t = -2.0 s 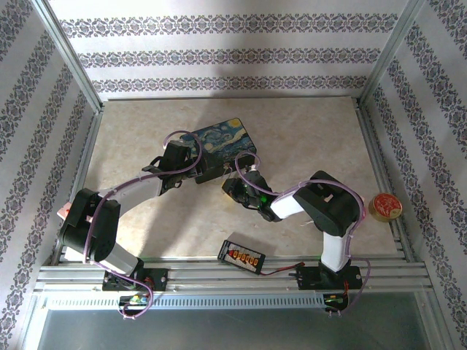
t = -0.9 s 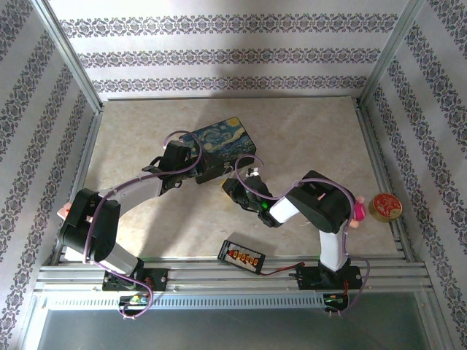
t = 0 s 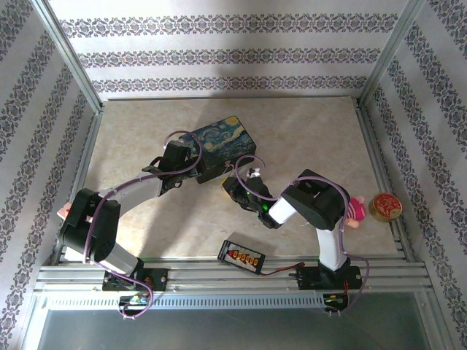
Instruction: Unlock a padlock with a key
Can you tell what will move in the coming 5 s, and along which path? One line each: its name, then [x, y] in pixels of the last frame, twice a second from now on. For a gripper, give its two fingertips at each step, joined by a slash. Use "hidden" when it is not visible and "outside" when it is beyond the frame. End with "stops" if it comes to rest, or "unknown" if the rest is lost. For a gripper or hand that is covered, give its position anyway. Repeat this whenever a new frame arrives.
brass padlock with key: [228, 178] [228, 177] [228, 176] [230, 175] [234, 172] [237, 171] [240, 169] [243, 168] [245, 168] [251, 170] [264, 170]
robot's left gripper: [185, 166]/[201, 162] [185, 166]/[201, 162] [185, 166]/[201, 162] [186, 167]/[202, 162] [189, 167]/[205, 163] [190, 167]/[205, 163] [190, 167]/[205, 163] [195, 155]/[211, 153] [203, 162]/[218, 161] [201, 162]/[216, 160] [184, 159]/[199, 156]
robot's right gripper: [224, 179]/[226, 181] [225, 178]/[226, 180] [225, 176]/[226, 179] [227, 175]/[228, 178] [232, 173]/[233, 176] [234, 173]/[235, 176] [236, 171]/[237, 174] [242, 168]/[243, 171] [246, 168]/[247, 171] [248, 170]/[249, 173] [257, 172]/[258, 175]

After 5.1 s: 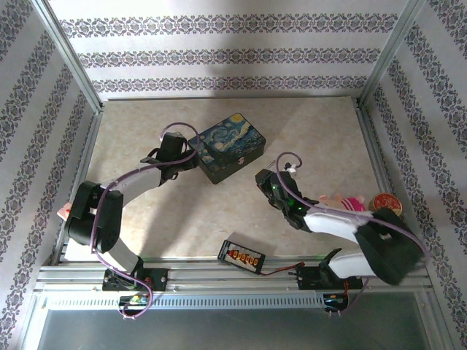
brass padlock with key: [268, 168] hidden hidden hidden [287, 182] stops
robot's left gripper: [180, 159]/[195, 155] [170, 154]/[189, 148] [167, 152]/[189, 144] [166, 158]/[188, 149] [167, 159]/[188, 150] [169, 160]/[190, 150] [179, 160]/[196, 150] [189, 163]/[201, 156] [197, 154]/[206, 147] [196, 153]/[208, 144] [154, 155]/[175, 145]
robot's right gripper: [260, 172]/[261, 174] [297, 179]/[301, 181] [298, 177]/[303, 178] [293, 182]/[298, 181] [283, 186]/[293, 184] [274, 173]/[286, 172] [259, 130]/[270, 131] [256, 132]/[262, 133] [257, 149]/[264, 151] [256, 151]/[267, 154] [289, 152]/[314, 159]

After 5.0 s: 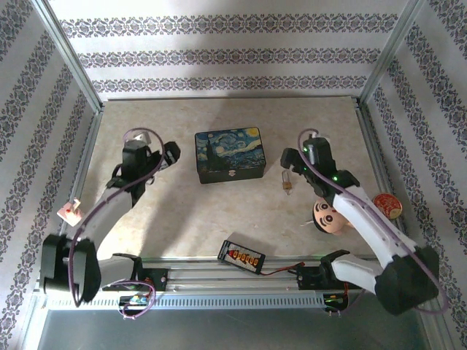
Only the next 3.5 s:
robot's left gripper: [155, 154]/[175, 144] [119, 176]/[146, 167] [127, 170]/[154, 169] [138, 162]/[163, 165] [146, 160]/[169, 163] [141, 158]/[165, 159] stops
robot's right gripper: [288, 152]/[313, 159] [309, 164]/[337, 168] [311, 163]/[338, 167] [312, 160]/[339, 163] [311, 160]/[337, 162] [306, 157]/[330, 158] [300, 157]/[324, 156] [300, 157]/[324, 156]

